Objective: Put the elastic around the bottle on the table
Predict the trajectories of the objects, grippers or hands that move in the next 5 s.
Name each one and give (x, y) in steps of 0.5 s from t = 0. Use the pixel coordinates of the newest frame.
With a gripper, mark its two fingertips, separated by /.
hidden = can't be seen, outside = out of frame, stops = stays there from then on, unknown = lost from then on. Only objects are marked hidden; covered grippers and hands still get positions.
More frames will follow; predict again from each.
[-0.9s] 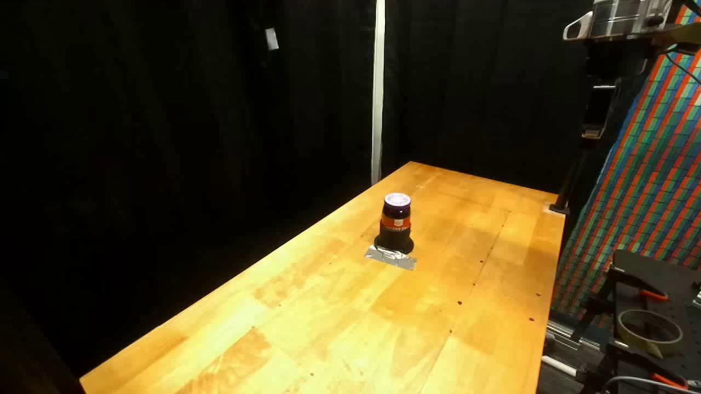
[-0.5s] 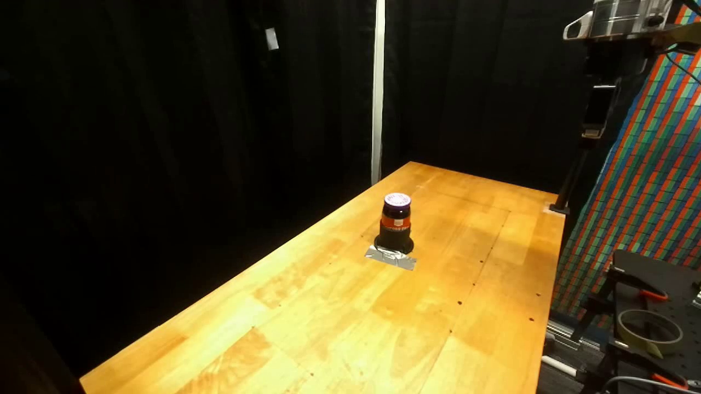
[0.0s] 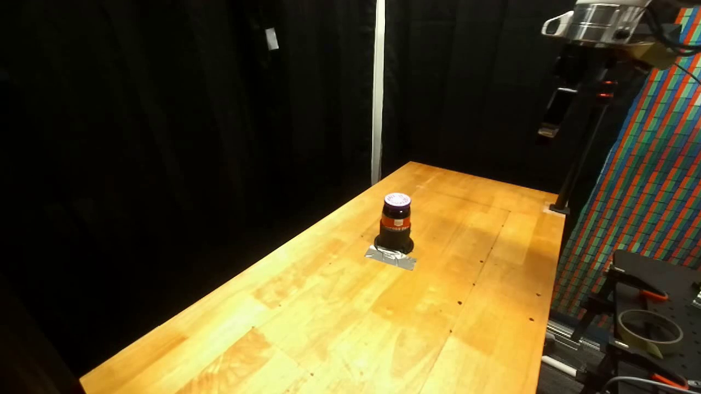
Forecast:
thin white elastic band: (544, 132) (467, 146) (419, 174) (394, 189) (387, 195) (388, 199) (394, 201) (405, 204) (406, 210) stops
gripper: (544, 134)/(538, 146) (466, 150)/(462, 159) (422, 174)/(419, 183) (396, 187)/(390, 198) (391, 194)/(385, 204) (393, 205)/(386, 216) (402, 203)/(392, 218) (417, 200)/(409, 216) (423, 203)/(415, 220) (418, 216)/(412, 230) (424, 220)/(423, 224)

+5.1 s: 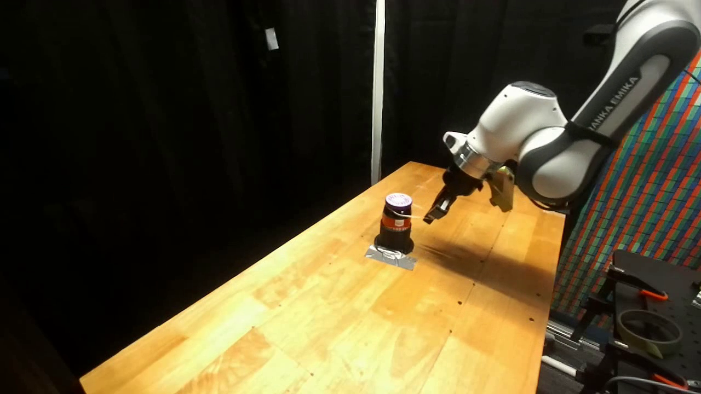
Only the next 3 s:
gripper: (427, 220)/(425, 222) (438, 219)/(437, 223) (439, 222)/(437, 226) (421, 202)/(418, 205) (432, 204)/(426, 213) (475, 191)/(463, 212) (509, 202)/(497, 226)

